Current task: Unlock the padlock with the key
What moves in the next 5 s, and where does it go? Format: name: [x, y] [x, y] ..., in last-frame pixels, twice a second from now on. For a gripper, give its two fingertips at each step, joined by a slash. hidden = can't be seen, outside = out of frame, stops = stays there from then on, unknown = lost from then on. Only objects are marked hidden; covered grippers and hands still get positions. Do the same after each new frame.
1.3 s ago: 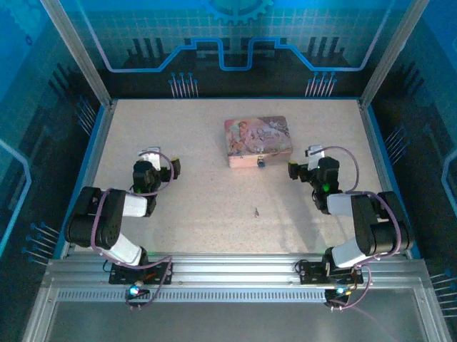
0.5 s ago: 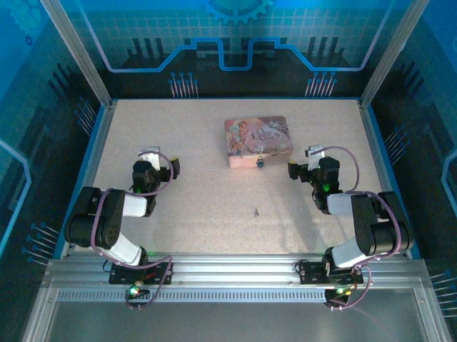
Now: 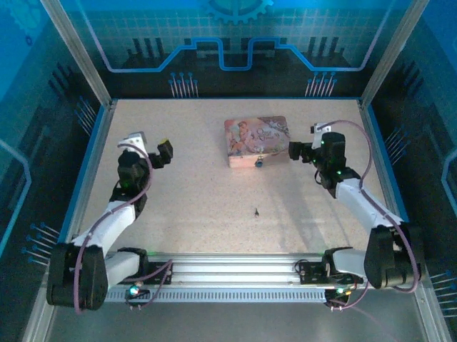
small metal key: [256, 212] hidden hidden hidden hidden hidden hidden [223, 157] stops
robot's left gripper: [140, 145]/[165, 141] [176, 167]/[194, 160] [186, 172]/[203, 165] [185, 171]/[203, 165] [185, 170]/[202, 164] [187, 169]/[204, 164] [203, 156]/[213, 155] [215, 158]/[218, 141] [223, 160]/[222, 142] [223, 154]/[222, 145] [223, 151]/[222, 148]
robot's right gripper: [294, 143]/[319, 142] [260, 189]/[280, 190] [253, 209]/[265, 210] [253, 215]/[262, 215] [259, 216]/[260, 216] [252, 208]/[252, 208] [242, 179]/[242, 179] [232, 164]/[232, 164] [221, 156]/[221, 156] [221, 158]/[221, 158] [222, 160]/[222, 160]

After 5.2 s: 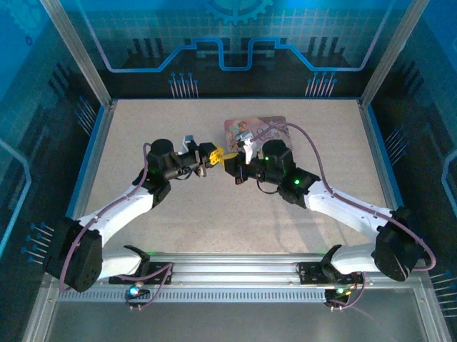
small metal key: [221, 157] [222, 150] [222, 144] [228, 144] [231, 145] [230, 145] [230, 145] [229, 145] [231, 145] hidden hidden
robot's left gripper: [223, 151]/[223, 149] [224, 150]/[224, 150] [225, 129]/[225, 129] [231, 133]/[231, 133] [233, 135]/[233, 135] [234, 135]/[234, 135] [233, 135]/[234, 135] [233, 134]/[233, 134] [232, 134]/[235, 135] [217, 131]/[233, 131] [249, 135]/[267, 137]
robot's right gripper: [222, 160]/[222, 160] [223, 161]/[223, 161] [238, 161]/[245, 156] [238, 150]/[240, 147] [230, 150]/[232, 147] [228, 148]/[229, 147] [228, 147]/[229, 147] [228, 148]/[228, 147] [232, 149]/[232, 149] [258, 156]/[258, 156] [299, 171]/[299, 171]

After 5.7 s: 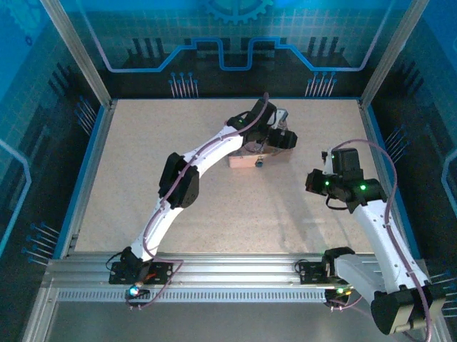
pink illustrated tin box: [258, 142] [257, 144] [251, 152] [248, 161] [248, 161] [248, 161] [248, 161] [249, 161] [251, 159] [253, 158] [254, 157]
small blue padlock: [259, 162] [256, 165] [244, 174] [235, 181] [235, 179] [235, 180] [235, 180] [235, 179] hidden hidden hidden
robot's left gripper: [276, 140]/[293, 143] [277, 145]/[294, 151] [264, 161]/[281, 168] [258, 170]/[276, 177] [215, 151]/[234, 156] [206, 178]/[223, 183] [217, 180]/[231, 185] [227, 178]/[239, 183] [232, 176]/[241, 182] [237, 176]/[245, 181] [237, 177]/[246, 182]
robot's right gripper: [309, 181]/[309, 181] [308, 185]/[308, 185] [307, 185]/[307, 185] [295, 182]/[295, 182] [268, 175]/[268, 175] [255, 168]/[255, 168] stops

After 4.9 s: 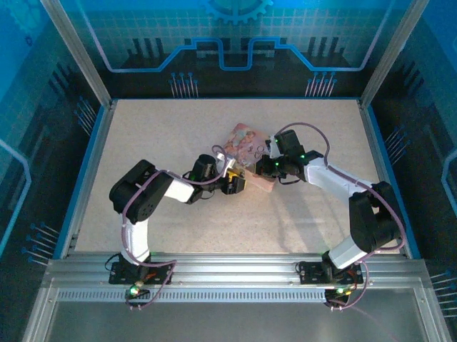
robot's left gripper: [237, 177]/[246, 182] [239, 177]/[247, 182] [242, 180]/[248, 183] [242, 178]/[247, 181] [242, 175]/[250, 178] [239, 173]/[249, 177] [238, 174]/[247, 177] [240, 174]/[247, 176] [241, 175]/[247, 176] [243, 176]/[248, 177] [246, 175]/[250, 175]
robot's right gripper: [256, 170]/[256, 170] [257, 171]/[257, 171] [257, 171]/[257, 171] [258, 170]/[258, 170] [258, 173]/[258, 173] [260, 166]/[260, 166] [259, 166]/[259, 166] [258, 166]/[258, 166] [258, 166]/[258, 166] [261, 168]/[261, 168] [266, 187]/[266, 187]

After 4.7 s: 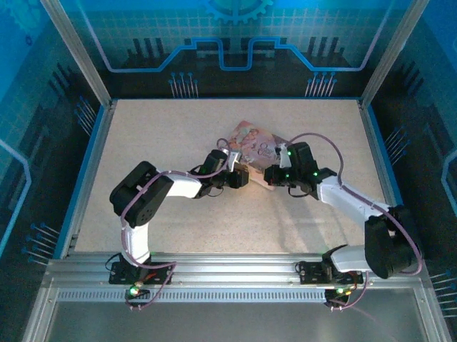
robot's left gripper: [244, 176]/[249, 177] [247, 175]/[251, 175] [250, 173]/[254, 173] [249, 174]/[253, 174] [249, 174]/[253, 174] [249, 174]/[253, 174] [249, 174]/[253, 174] [250, 174]/[253, 173] [253, 170]/[256, 169] stops
robot's right gripper: [265, 175]/[265, 175] [261, 189]/[261, 189] [257, 188]/[257, 188] [258, 186]/[258, 186] [256, 182]/[256, 182] [257, 184]/[257, 184] [259, 184]/[259, 184] [259, 185]/[259, 185] [260, 184]/[260, 184] [259, 183]/[259, 183] [259, 180]/[259, 180]

